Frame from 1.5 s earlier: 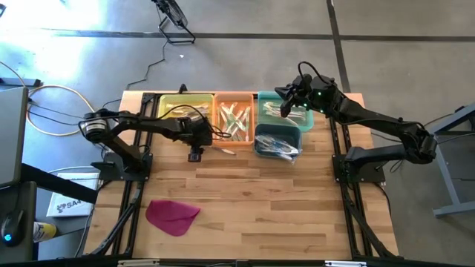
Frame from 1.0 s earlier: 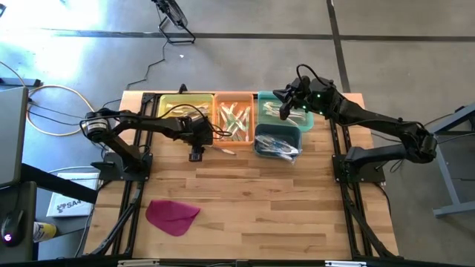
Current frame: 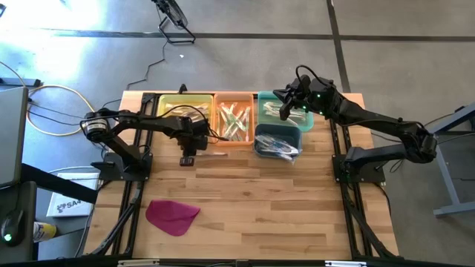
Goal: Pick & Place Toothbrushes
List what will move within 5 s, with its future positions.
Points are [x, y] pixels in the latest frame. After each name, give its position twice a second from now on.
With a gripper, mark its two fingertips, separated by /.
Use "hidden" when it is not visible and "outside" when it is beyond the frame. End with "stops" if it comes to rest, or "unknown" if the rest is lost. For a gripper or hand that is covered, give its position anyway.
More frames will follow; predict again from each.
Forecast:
plastic-wrapped toothbrush: [211, 154] [211, 150] [211, 146] [202, 130] [193, 113] [187, 103] [189, 111] [190, 113] [189, 116] stops
robot's left gripper: [190, 158]/[190, 159] [191, 158]/[191, 159] [197, 150]/[197, 151] [188, 141]/[188, 142] [176, 125]/[176, 126] [172, 110]/[172, 111] [172, 124]/[172, 125] [174, 122]/[174, 123] [174, 121]/[175, 124] [175, 122]/[176, 124] [186, 122]/[186, 122]

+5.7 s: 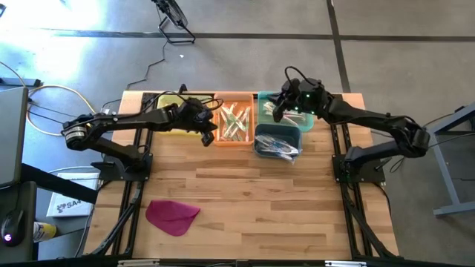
robot's left gripper: [217, 127]/[217, 127] [222, 126]/[222, 126] [228, 120]/[229, 120] [232, 136]/[232, 136] [213, 135]/[213, 135] [194, 136]/[194, 136] [182, 140]/[182, 140] [174, 137]/[174, 137] [175, 139]/[175, 139] [184, 156]/[184, 156] [187, 165]/[187, 165]
robot's right gripper: [266, 96]/[266, 96] [255, 110]/[255, 110] [241, 128]/[241, 128] [236, 142]/[236, 142] [261, 139]/[261, 139] [280, 137]/[280, 137] [293, 137]/[293, 137] [308, 134]/[308, 134] [313, 134]/[313, 134] stops

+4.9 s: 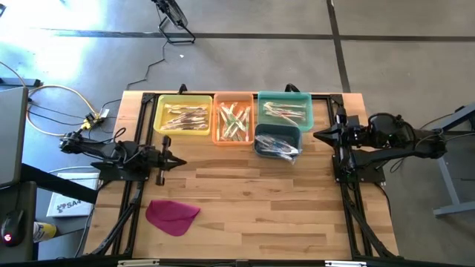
robot's right gripper: [312, 135]/[312, 134] [312, 135]/[312, 135] [320, 133]/[320, 132] [337, 130]/[337, 130] [342, 128]/[342, 128] [322, 138]/[322, 138] [305, 152]/[305, 152] [299, 157]/[299, 157] stops

